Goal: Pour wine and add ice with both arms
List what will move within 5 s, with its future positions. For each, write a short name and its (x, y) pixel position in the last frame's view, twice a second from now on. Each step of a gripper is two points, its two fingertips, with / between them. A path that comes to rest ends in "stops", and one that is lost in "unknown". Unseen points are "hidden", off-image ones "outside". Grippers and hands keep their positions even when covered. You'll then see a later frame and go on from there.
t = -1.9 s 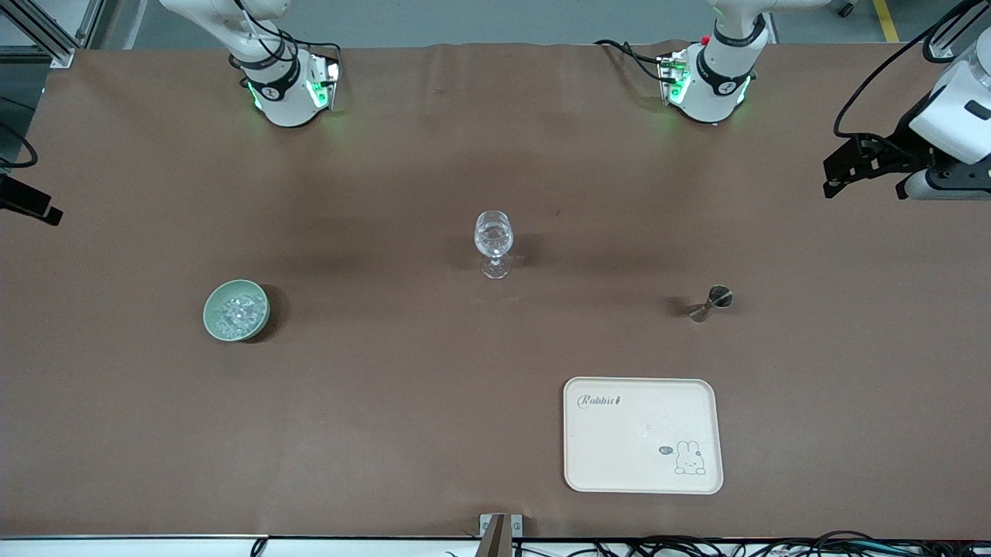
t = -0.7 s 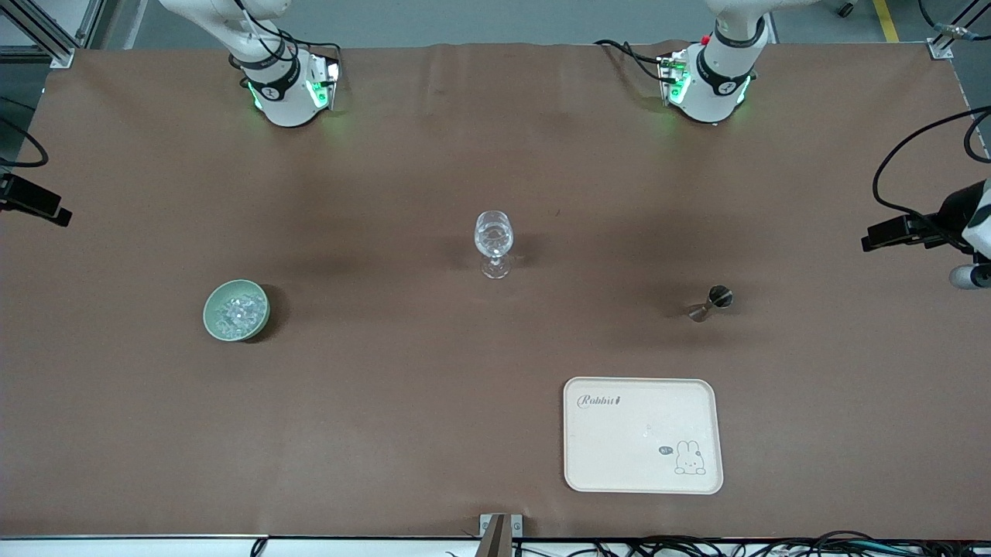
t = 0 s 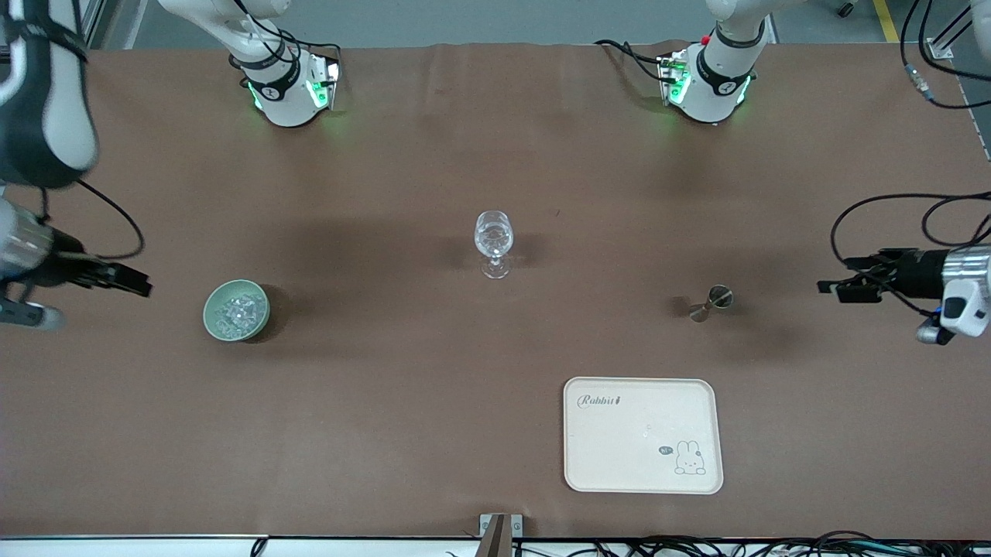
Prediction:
metal jigger: (711, 303) (711, 303) (711, 303) (711, 303) (711, 303) (710, 303) (709, 303) (705, 303) (696, 302) (664, 295) (610, 263)
clear ice cube: (242, 313) (242, 313) (242, 313) (242, 313) (242, 313) (242, 313) (242, 313) (200, 304) (150, 287) (67, 231) (60, 225)
robot's left gripper: (820, 286)/(845, 264) (764, 309)/(775, 276) (740, 317)/(747, 285) (717, 327)/(722, 295) (709, 324)/(714, 294) (703, 319)/(708, 294) (701, 315)/(705, 295) (700, 313)/(703, 297) (690, 309)/(692, 300) (654, 302)/(657, 293) (595, 263)/(600, 255)
robot's right gripper: (91, 282)/(144, 290) (173, 317)/(215, 325) (199, 313)/(235, 322) (214, 309)/(239, 314) (218, 309)/(237, 313) (223, 310)/(236, 312) (226, 310)/(235, 312) (216, 309)/(226, 312) (135, 280)/(146, 283) (53, 220)/(67, 222) (51, 215)/(65, 217)

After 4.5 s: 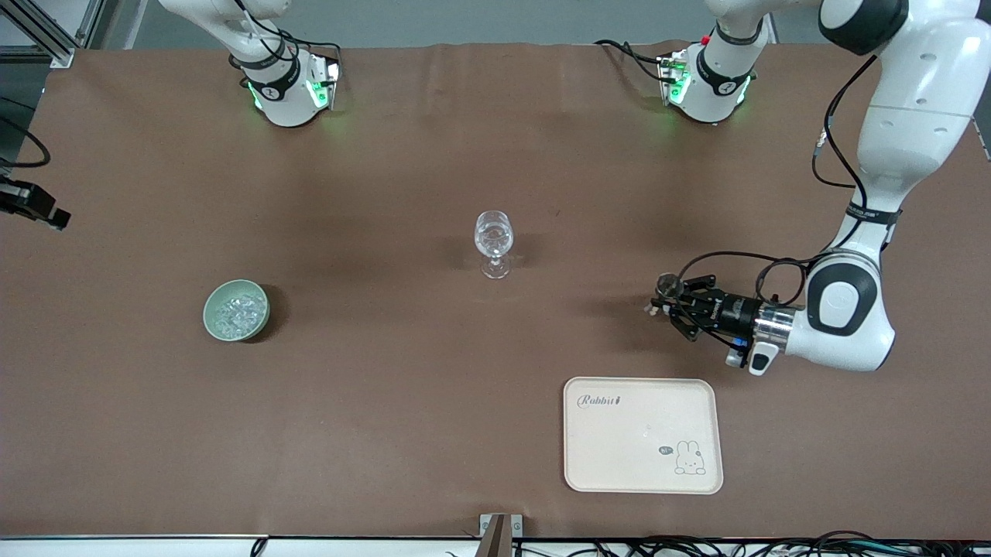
metal jigger: (661, 294) (606, 260) (550, 225) (512, 203) (501, 200) (497, 202) (496, 205) (497, 204) (499, 201) (500, 202) (569, 272)
clear ice cube: (60, 226) (60, 225) (60, 224) (61, 223) (63, 223) (64, 223) (64, 223) (64, 222) (64, 221) (64, 221) (117, 219)
robot's left gripper: (650, 300)/(654, 291) (589, 261)/(594, 252) (531, 225)/(537, 217) (518, 210)/(522, 200) (514, 202)/(517, 192) (517, 207)/(519, 196) (516, 205)/(516, 194) (515, 203)/(514, 193) (519, 194)/(517, 184) (518, 199)/(519, 188) (571, 269)/(574, 258)
robot's right gripper: (51, 217)/(65, 220) (51, 215)/(66, 217) (52, 215)/(66, 218) (55, 215)/(69, 218) (56, 216)/(70, 218) (56, 215)/(70, 218) (56, 215)/(70, 218) (56, 215)/(70, 217) (57, 213)/(72, 215) (57, 213)/(72, 215) (84, 213)/(98, 215)

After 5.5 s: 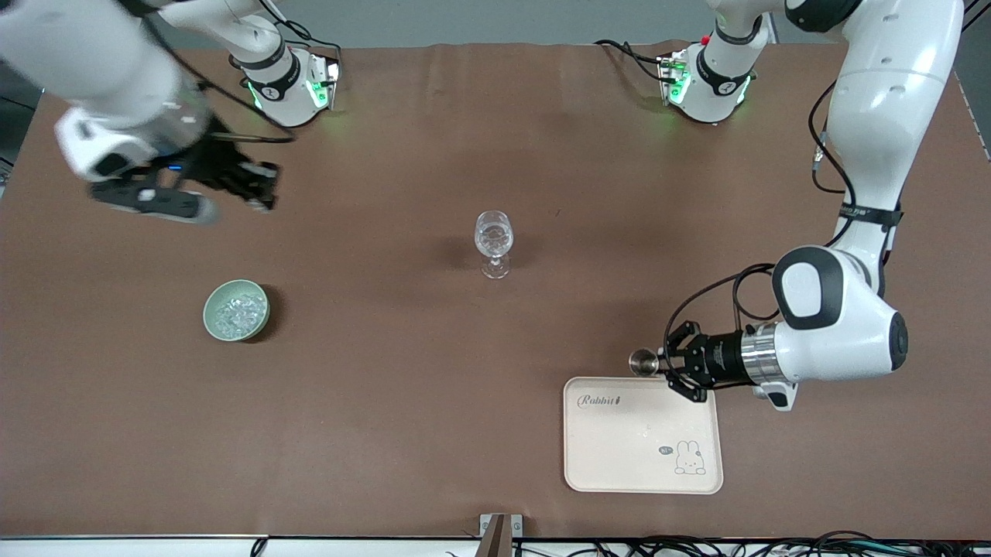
metal jigger: (641, 362) (671, 408) (671, 417) stops
clear ice cube: (263, 207) (415, 216) (488, 218) (503, 227) (503, 227) (503, 227) (497, 235) stops
robot's left gripper: (649, 374)/(648, 362) (667, 419)/(663, 408) (668, 427)/(664, 416) (665, 430)/(660, 419) (670, 438)/(657, 411) (713, 434)/(698, 390) (771, 395)/(776, 352) (788, 370)/(819, 335) (830, 311)/(891, 295) (821, 226)/(885, 216) (810, 200)/(872, 197)
robot's right gripper: (260, 200)/(275, 203) (403, 212)/(416, 216) (466, 208)/(477, 213) (486, 214)/(496, 219) (486, 214)/(496, 219) (484, 213)/(498, 220) (464, 210)/(505, 230) (349, 238)/(403, 253) (133, 244)/(193, 260) outside/(40, 220) outside/(63, 222)

